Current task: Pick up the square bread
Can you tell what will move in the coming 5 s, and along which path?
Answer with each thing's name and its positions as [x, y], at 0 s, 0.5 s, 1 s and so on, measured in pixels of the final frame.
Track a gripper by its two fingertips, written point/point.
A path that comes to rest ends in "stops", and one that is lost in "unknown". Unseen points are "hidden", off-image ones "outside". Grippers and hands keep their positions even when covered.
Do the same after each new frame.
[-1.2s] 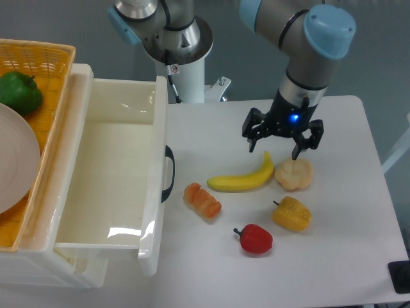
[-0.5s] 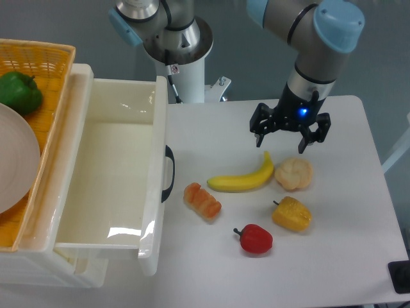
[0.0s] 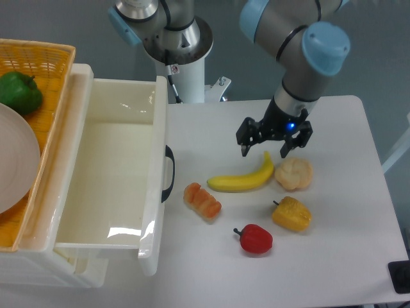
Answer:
orange-brown ridged bread: [202, 201] [202, 201] [202, 201] [202, 201] [202, 201] [202, 201] [202, 201] [202, 201] [204, 201] [211, 201] [222, 198]
gripper: [281, 154]/[245, 152] [264, 163]/[232, 166] [256, 175]/[226, 185] [238, 184]/[208, 193] [229, 195]/[197, 203] [227, 197]/[197, 206] [225, 199]/[195, 208] [221, 201]/[192, 210] [217, 203]/[200, 209] [218, 206]/[209, 209] [231, 202]/[222, 204]

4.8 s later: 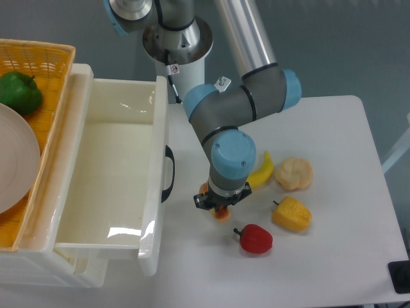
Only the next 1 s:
orange-brown ridged bread: [216, 201] [229, 193] [243, 184]
gripper: [222, 207]/[213, 210] [237, 197]/[227, 197] [252, 182]/[241, 180]

